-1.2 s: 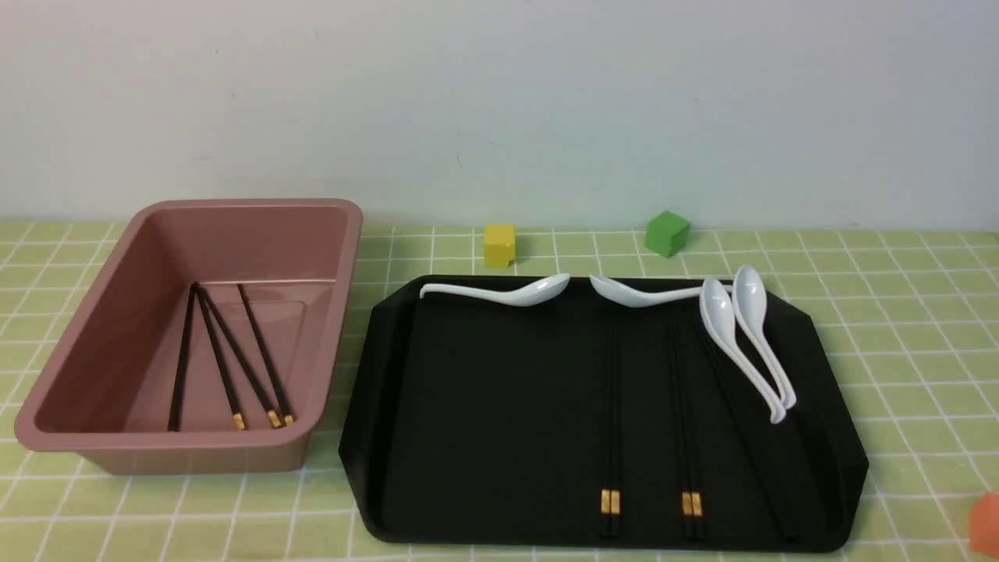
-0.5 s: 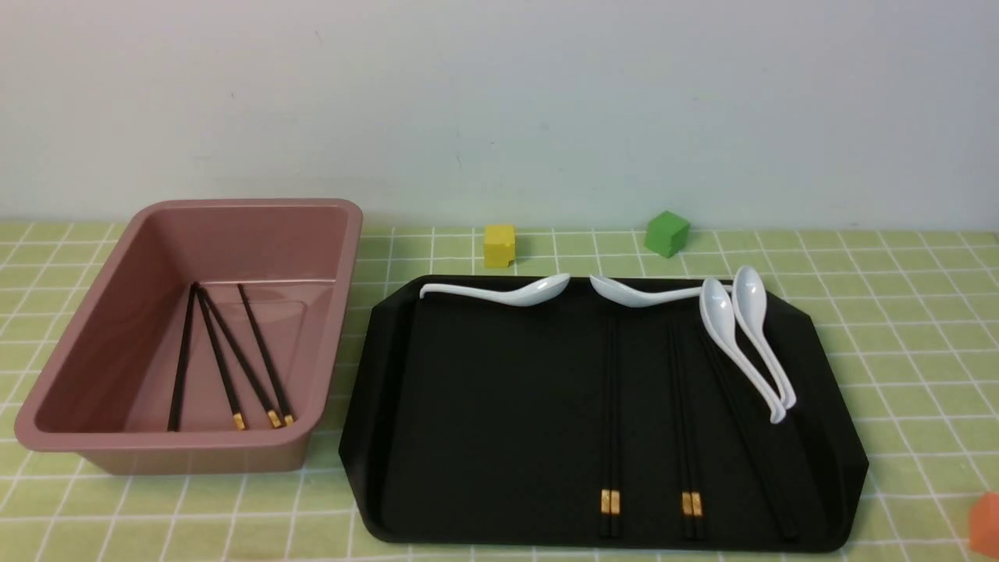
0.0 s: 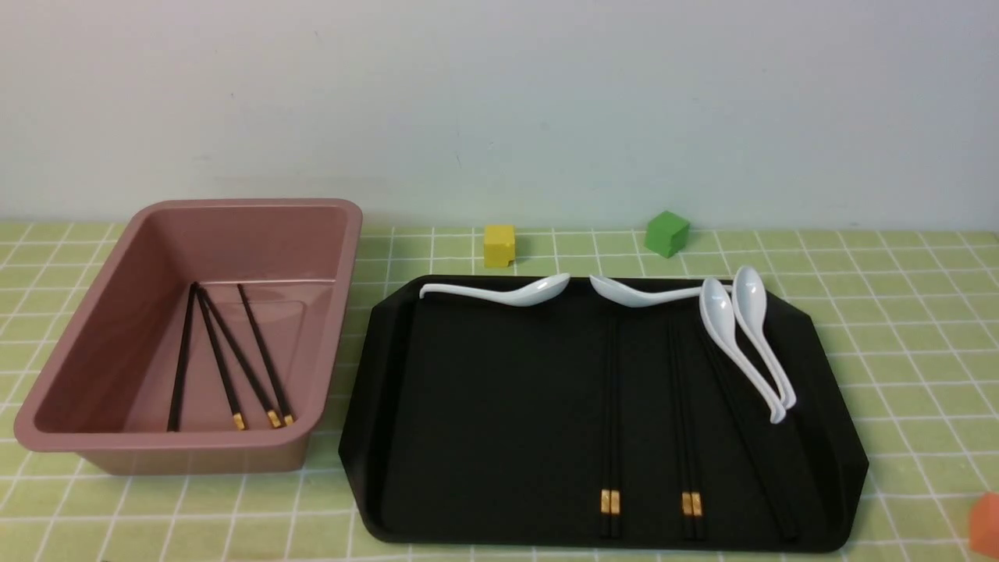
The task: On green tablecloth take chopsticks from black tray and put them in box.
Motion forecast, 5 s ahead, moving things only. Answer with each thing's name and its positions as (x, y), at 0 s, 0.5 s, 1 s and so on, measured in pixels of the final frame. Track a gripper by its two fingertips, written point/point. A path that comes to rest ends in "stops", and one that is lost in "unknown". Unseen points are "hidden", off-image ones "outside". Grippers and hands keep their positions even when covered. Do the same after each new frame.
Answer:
pair of black chopsticks with gold bands: (610, 425) (610, 425) (610, 425) (610, 425) (610, 425) (610, 425) (597, 405) (528, 305) (460, 206) (340, 264) (268, 331)
robot's left gripper: outside outside (280, 456)/(280, 456) (516, 476)/(520, 476) (588, 463)/(628, 466) (586, 451)/(626, 455) (592, 459)/(627, 461) (590, 449)/(605, 450) (544, 174)/(563, 174) (223, 366)/(240, 362) (225, 363)/(242, 357)

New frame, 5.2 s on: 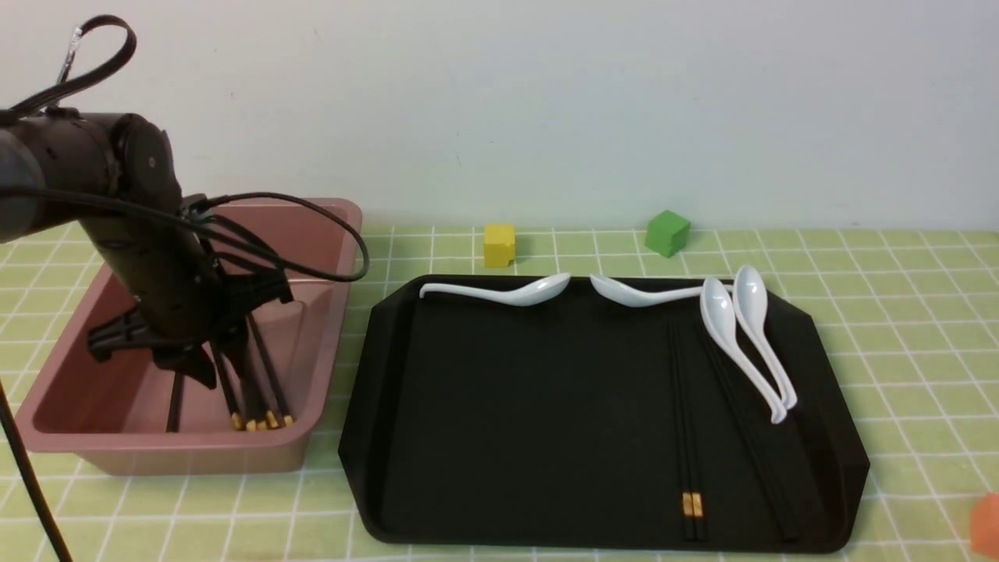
robot's left gripper: (220, 379)/(246, 370) (192, 336)/(193, 336) (113, 406)/(113, 406) (60, 460)/(60, 460) (53, 461)/(53, 461) outside outside outside stops

